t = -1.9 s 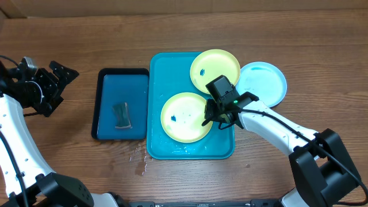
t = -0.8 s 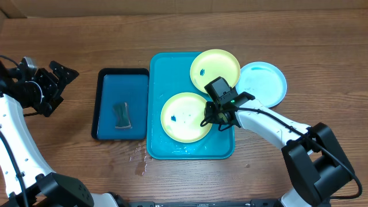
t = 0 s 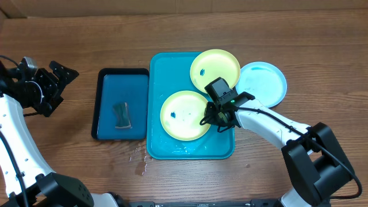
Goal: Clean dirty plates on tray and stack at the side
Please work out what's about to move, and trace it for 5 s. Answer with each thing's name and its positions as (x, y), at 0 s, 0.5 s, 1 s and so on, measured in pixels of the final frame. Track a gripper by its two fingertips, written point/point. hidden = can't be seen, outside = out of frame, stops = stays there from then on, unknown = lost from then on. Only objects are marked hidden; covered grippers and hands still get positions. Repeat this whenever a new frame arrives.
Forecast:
robot's left gripper: (63, 97)/(78, 73) (63, 97)/(77, 73) (71, 101)/(87, 78) (110, 97)/(136, 87) (113, 98)/(136, 92) (113, 105)/(135, 99) (115, 107)/(135, 102) (118, 113)/(132, 109) (111, 111)/(124, 107) (115, 116)/(125, 113) (118, 118)/(125, 116)

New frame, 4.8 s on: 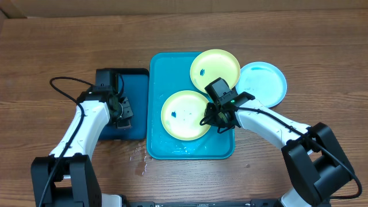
dark green sponge: (122, 116) (122, 112) (123, 108) (123, 103) (124, 106) (124, 107) (125, 108) (126, 105) stops
robot's left gripper: (116, 117)/(125, 114) (118, 118)/(125, 116) (123, 120)/(124, 120) (123, 104)/(123, 104) (124, 106)/(125, 106) (125, 107)/(125, 107) (125, 109)/(126, 109) (128, 106)/(128, 106) (128, 100)/(128, 100) (129, 106)/(133, 105) (128, 103)/(135, 102)

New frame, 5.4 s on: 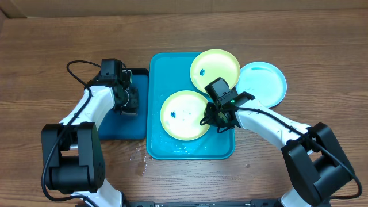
dark green sponge: (129, 105) (128, 99) (136, 88) (161, 99) (174, 108) (171, 112) (174, 114) (185, 114) (185, 114) (171, 113) (174, 115)
robot's left gripper: (129, 103)/(134, 102) (128, 95)/(128, 95) (140, 86)/(140, 86) (178, 99)/(178, 99) (174, 103)/(174, 103) (173, 111)/(173, 111) (172, 112)/(172, 112) (179, 116)/(179, 116) (191, 102)/(191, 102) (170, 110)/(170, 110) (174, 114)/(174, 114)

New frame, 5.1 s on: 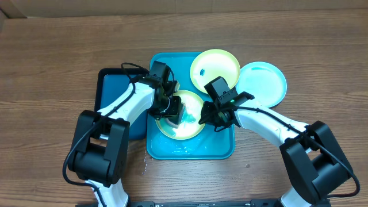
dark green sponge: (175, 116) (177, 106) (170, 112) (169, 114) (169, 114) (167, 112) (167, 106) (168, 108) (183, 114) (181, 103) (171, 103)
robot's left gripper: (177, 116)/(177, 116) (176, 106)/(176, 106) (170, 112)/(172, 112) (165, 101)/(176, 102) (165, 112)/(170, 113) (168, 116)/(168, 116) (168, 103)/(168, 103) (168, 109)/(168, 109) (182, 119)/(183, 119) (179, 106)/(179, 106) (172, 105)/(172, 105)

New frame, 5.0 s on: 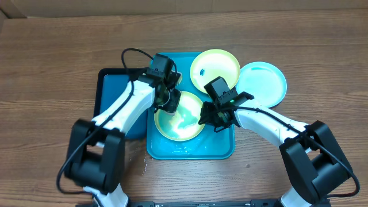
dark green sponge: (171, 103) (176, 106) (181, 108) (167, 112) (167, 114) (180, 114) (178, 113) (183, 111) (187, 108) (187, 110) (185, 113)
robot's left gripper: (172, 105)/(172, 105) (183, 111)/(184, 112) (179, 113)/(179, 113) (168, 113)/(168, 113) (168, 116)/(168, 116) (183, 114)/(183, 114) (178, 116)/(178, 116) (174, 118)/(174, 118) (189, 111)/(190, 111) (170, 116)/(170, 116) (182, 117)/(182, 117)

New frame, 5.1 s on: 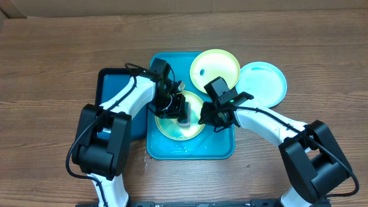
dark green sponge: (185, 114) (169, 102) (128, 108) (125, 107) (122, 107) (122, 107) (119, 107) stops
robot's left gripper: (187, 116)/(187, 116) (168, 104)/(168, 104) (129, 107)/(129, 107) (122, 106)/(122, 106) (123, 106)/(123, 106) (122, 106)/(123, 106) (114, 106)/(121, 106) (104, 93)/(116, 90) (46, 104)/(68, 83) stops

